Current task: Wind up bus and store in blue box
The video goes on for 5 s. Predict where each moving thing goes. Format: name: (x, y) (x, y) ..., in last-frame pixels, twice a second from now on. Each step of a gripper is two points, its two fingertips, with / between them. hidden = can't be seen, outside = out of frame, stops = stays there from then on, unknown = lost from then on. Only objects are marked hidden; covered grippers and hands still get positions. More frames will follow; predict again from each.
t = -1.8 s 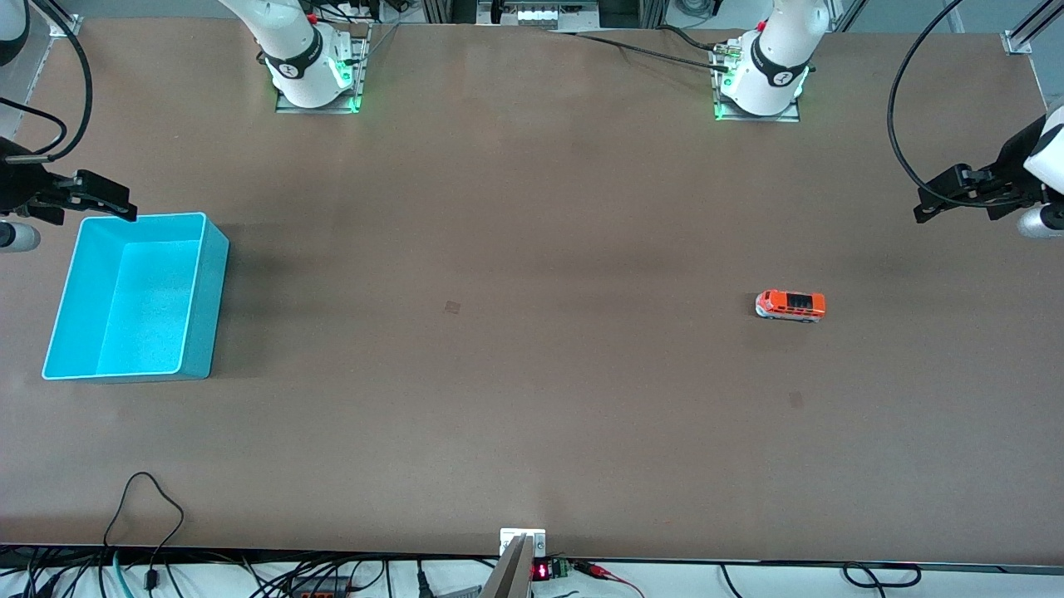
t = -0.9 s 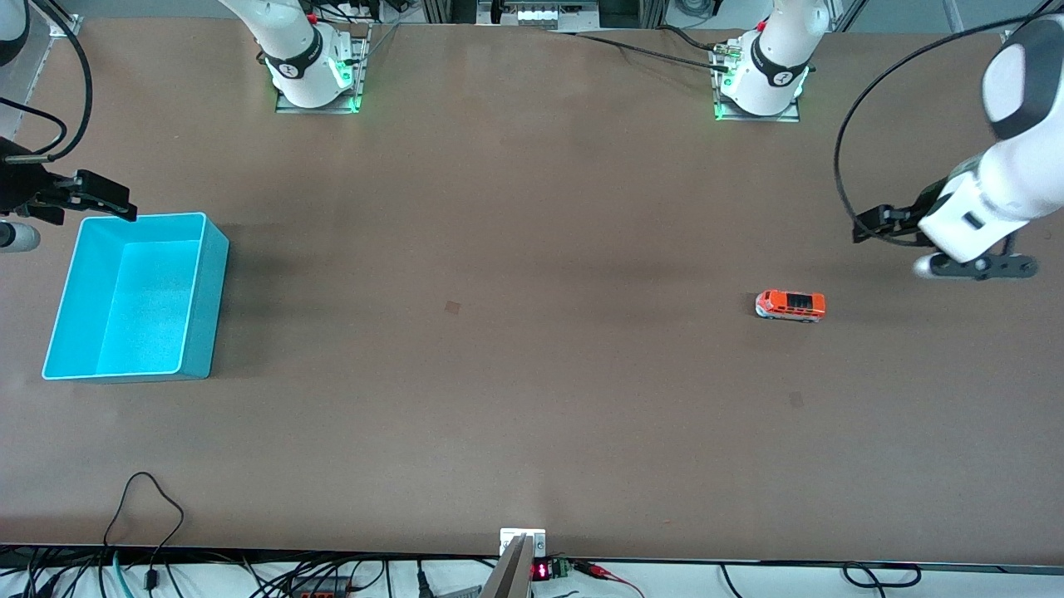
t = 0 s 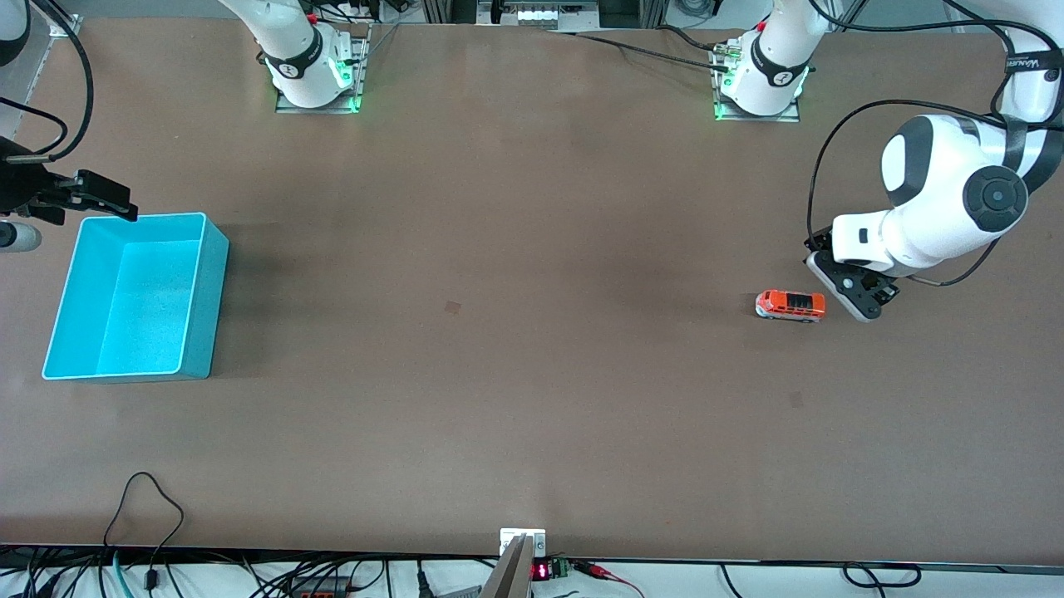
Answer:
orange toy bus: (790, 306) (790, 306) (790, 306) (790, 306) (790, 306) (790, 306) (792, 306) (795, 307) (816, 309) (861, 311) (888, 310)
robot's left gripper: (809, 261)/(844, 298) (808, 266)/(822, 310) (799, 277)/(805, 320) (793, 282)/(797, 324) (789, 290)/(793, 325) (789, 297)/(791, 320) (789, 297)/(792, 320) (791, 297)/(794, 320) (810, 298)/(812, 321) (860, 301)/(865, 324) (892, 300)/(896, 323)

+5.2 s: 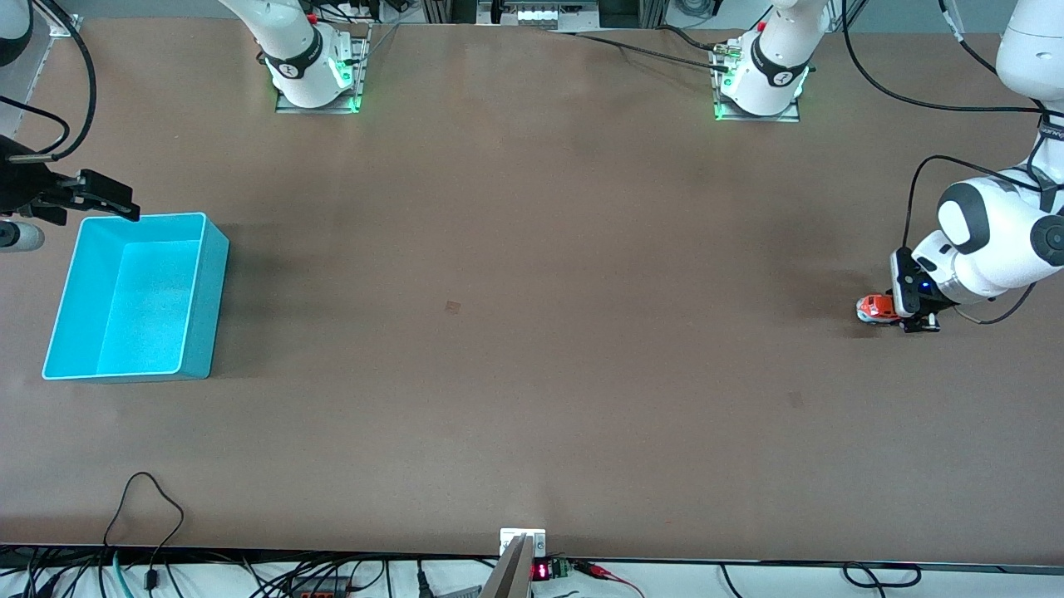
orange toy bus: (889, 309) (840, 307) (711, 299) (517, 289) (297, 277) (259, 272) stops
robot's left gripper: (890, 296)/(894, 323) (918, 291)/(919, 337) (894, 286)/(894, 335) (856, 290)/(868, 340) (850, 302)/(876, 352) (863, 320)/(913, 362) (906, 309)/(972, 325) (907, 277)/(971, 274) (908, 253)/(971, 247) (907, 236)/(969, 232) (916, 225)/(981, 223)
robot's right gripper: (68, 218)/(134, 215) (69, 218)/(134, 215) (69, 218)/(135, 215) (69, 218)/(135, 215) (70, 218)/(135, 215) (74, 217)/(140, 213) (142, 195)/(201, 186) (169, 181)/(222, 166) (177, 204)/(218, 169) (197, 249)/(225, 207) (225, 275)/(242, 232)

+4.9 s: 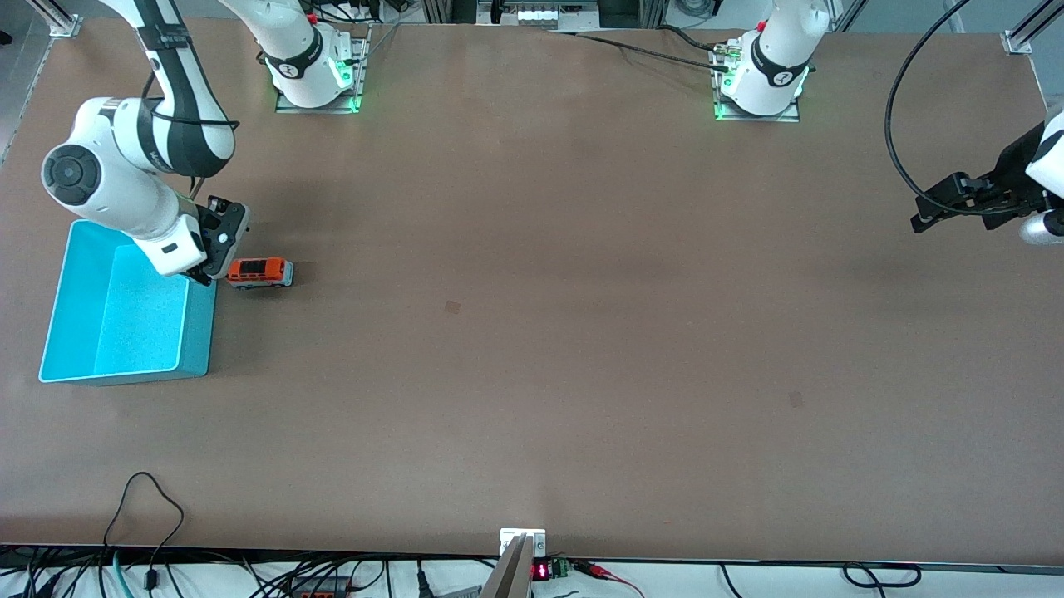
orange toy bus: (259, 272) (259, 272) (259, 272) (259, 272) (259, 272) (264, 280) (260, 288) (213, 281) (147, 266) (131, 264) (141, 270)
robot's right gripper: (222, 273)/(241, 231) (242, 282)/(250, 240) (252, 281)/(257, 241) (251, 289)/(255, 249) (254, 288)/(257, 254) (256, 284)/(259, 262) (257, 298)/(270, 276) (190, 278)/(216, 265) (126, 259)/(153, 257) (123, 276)/(149, 276) (141, 279)/(165, 279)

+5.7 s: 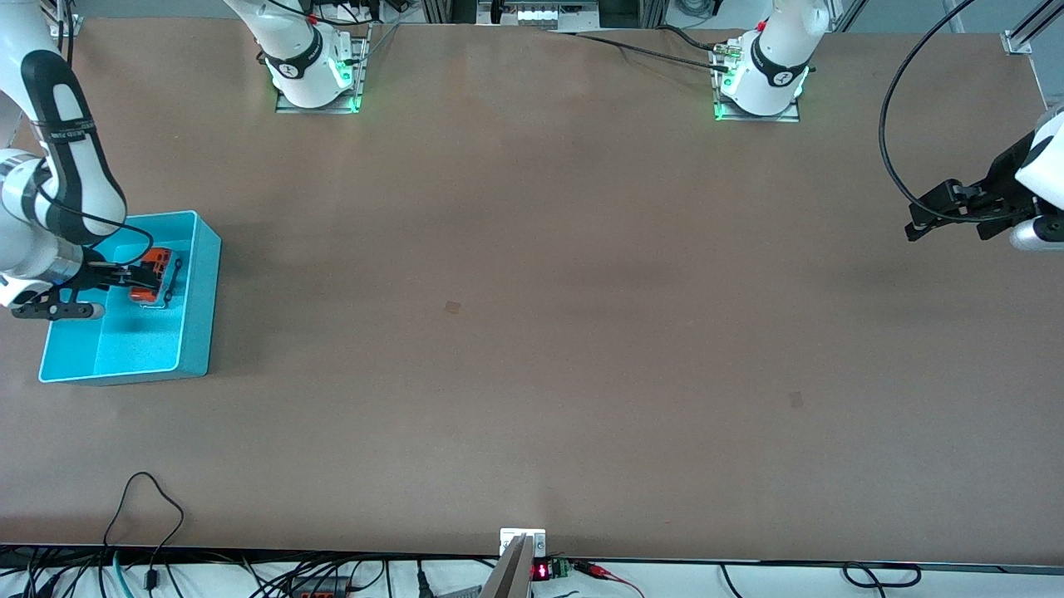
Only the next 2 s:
robot's right gripper: (111, 285)/(155, 285) (52, 284)/(107, 277) (70, 240)/(131, 240) (73, 202)/(132, 206) (104, 204)/(165, 205)

